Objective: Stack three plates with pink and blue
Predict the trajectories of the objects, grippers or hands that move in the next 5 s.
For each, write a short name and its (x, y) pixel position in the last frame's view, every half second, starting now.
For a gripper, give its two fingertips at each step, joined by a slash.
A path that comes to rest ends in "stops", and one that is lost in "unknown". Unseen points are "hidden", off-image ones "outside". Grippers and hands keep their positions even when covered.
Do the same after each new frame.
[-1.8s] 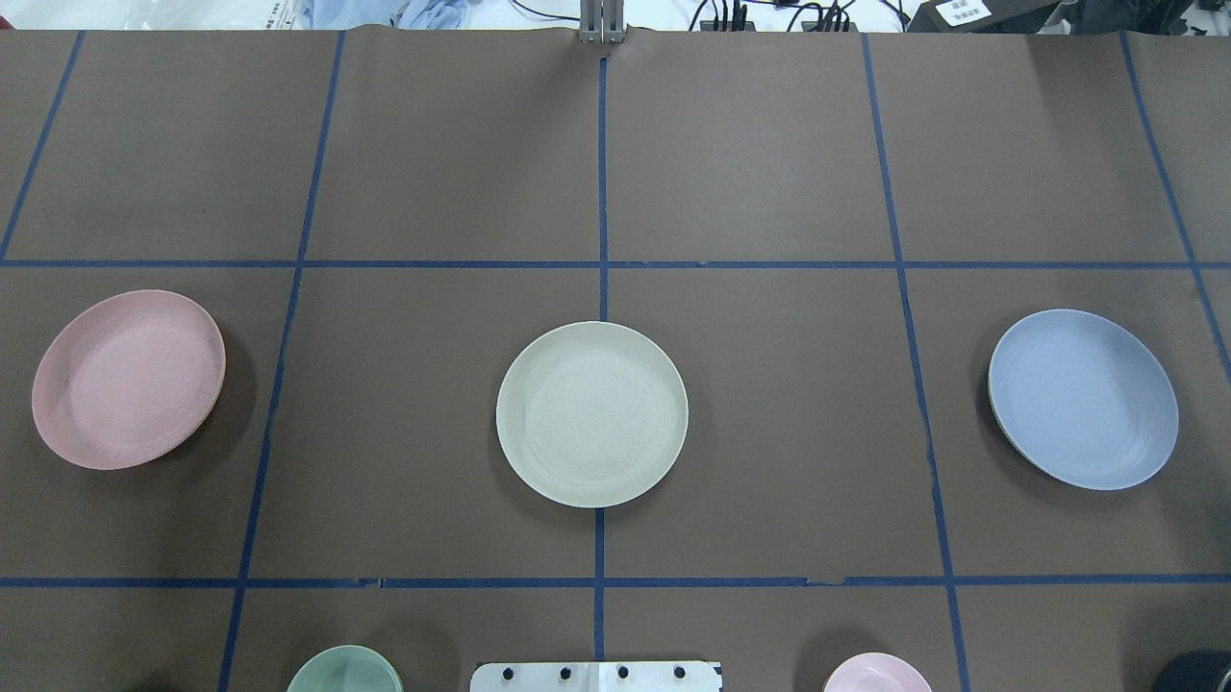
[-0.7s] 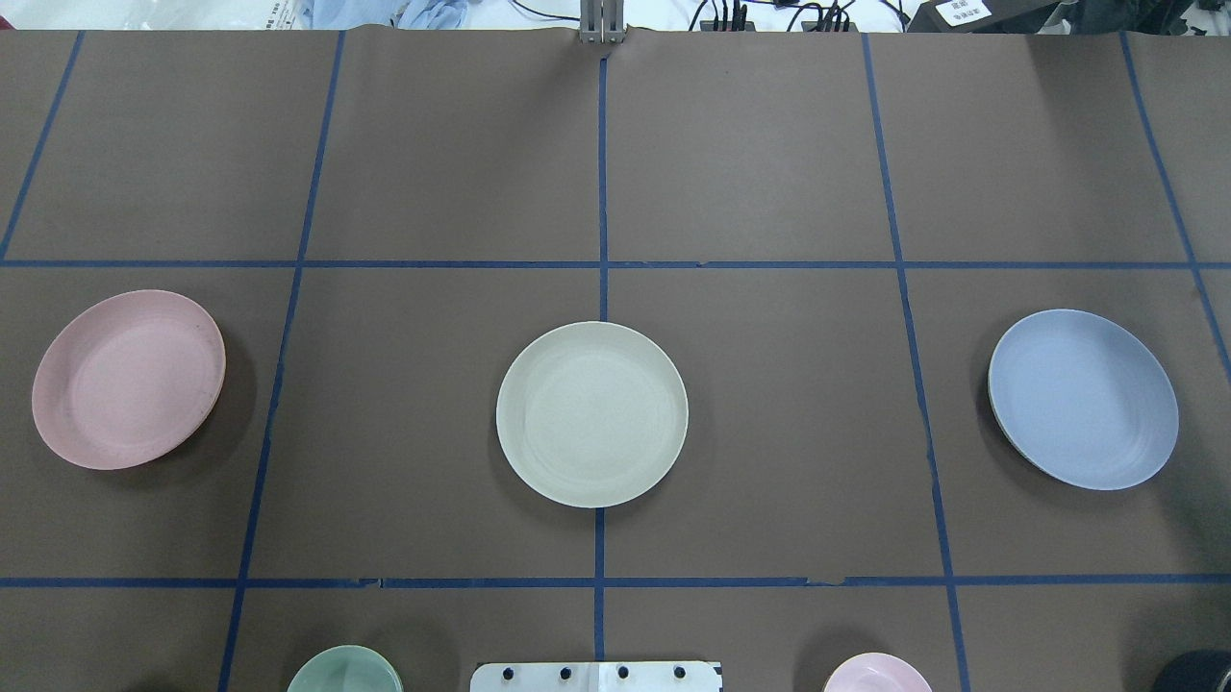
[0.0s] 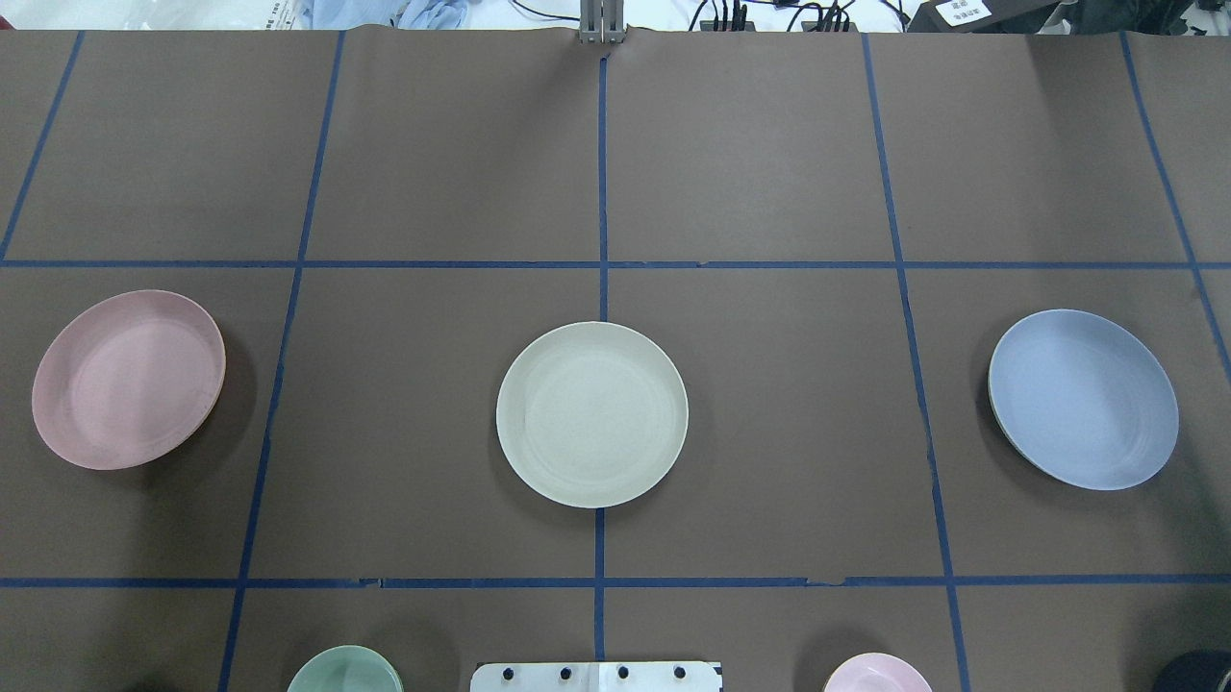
pink plate: (129, 379) (131, 380) (134, 380) (158, 392) (207, 353) (361, 345) (517, 378) (577, 406) (592, 413) stops
robot's left gripper: outside outside/(45, 328) (48, 349)/(90, 360) (88, 361)/(92, 362) (120, 322)/(123, 323) (274, 301)/(277, 301) (441, 350)/(445, 350) (497, 386)/(501, 386) (491, 381)/(512, 382) (364, 343)/(423, 362) (157, 275)/(208, 319)
robot's right gripper: outside outside outside outside outside outside outside outside outside (1210, 327)/outside (1144, 378)/(1210, 366)

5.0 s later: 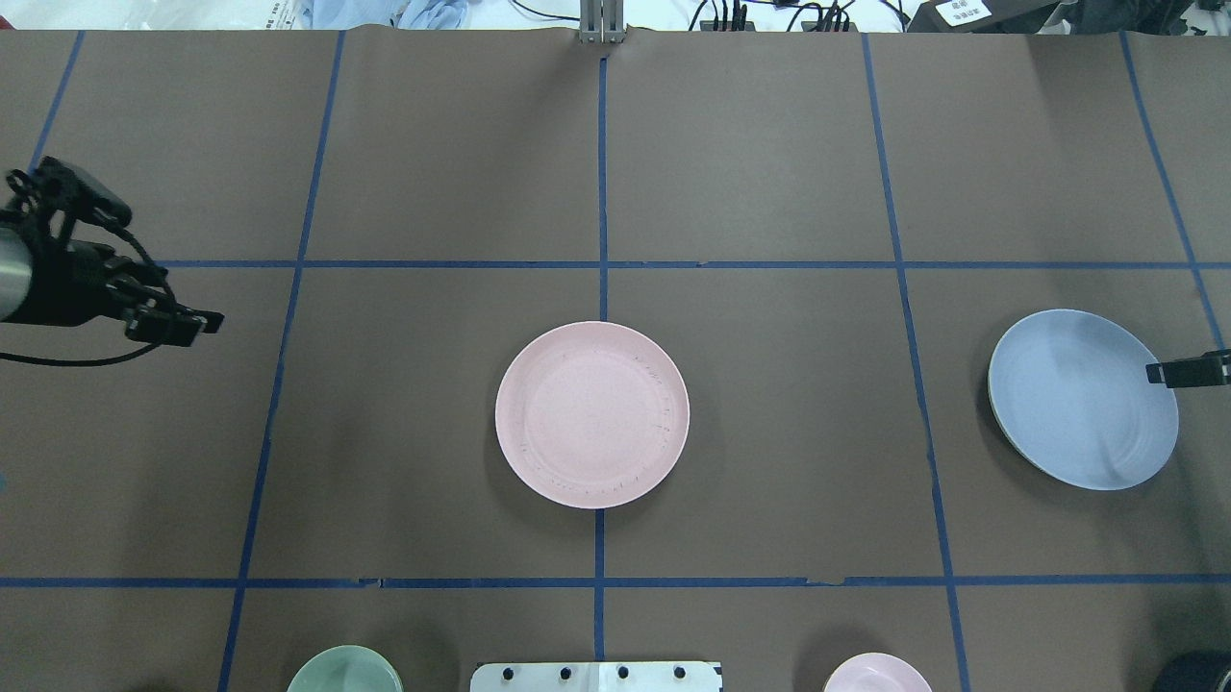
blue plate: (1083, 398) (1083, 398) (1080, 405) (1049, 403) (954, 329) (779, 301) (656, 343) (591, 402) (591, 413) stops
robot's left gripper: (172, 281)/(223, 323) (107, 260)/(158, 307) (105, 259)/(157, 306) (101, 262)/(154, 308) (34, 266)/(92, 305) outside outside outside outside outside outside
robot's right gripper: (1150, 374)/(1216, 362) (1130, 406)/(1187, 397) (1142, 407)/(1169, 403) (1129, 387)/(1133, 387) (1040, 310)/(1043, 310) (865, 272)/(868, 272) (712, 351)/(716, 351) (682, 395)/(685, 395) (675, 400)/(700, 402) (724, 322)/(795, 323) (919, 197)/(997, 183)

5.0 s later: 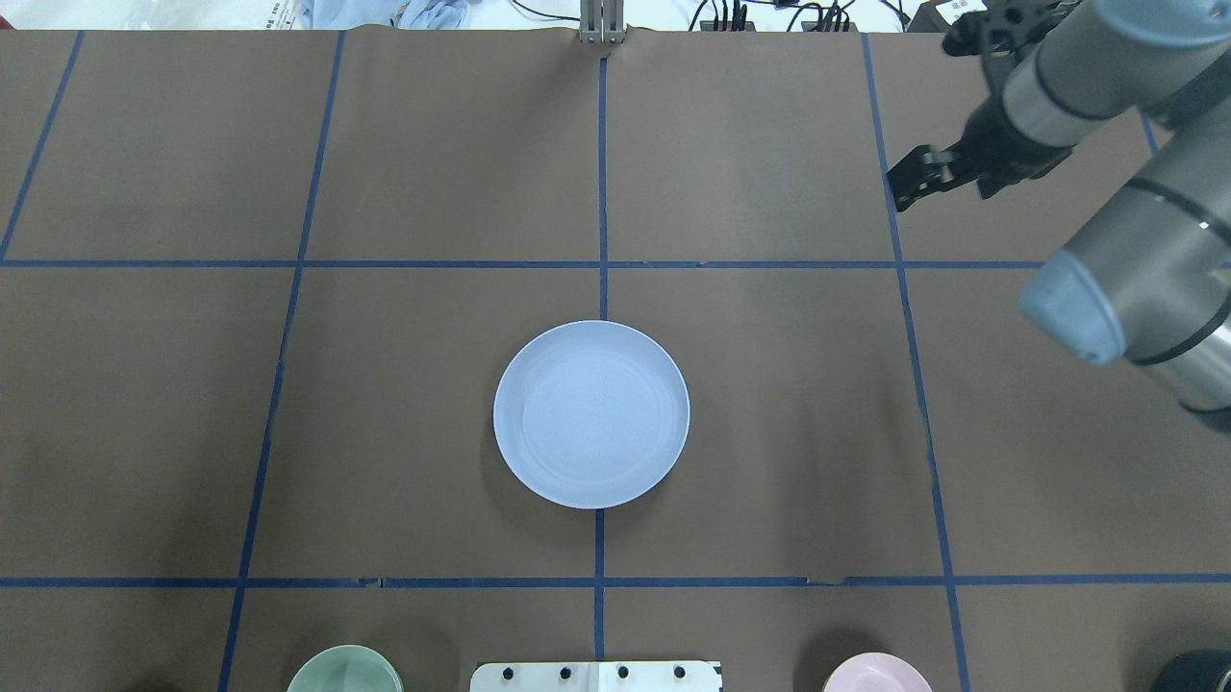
robot's right gripper: (898, 206)/(975, 194) (1140, 160)/(1214, 137) outside outside outside stops

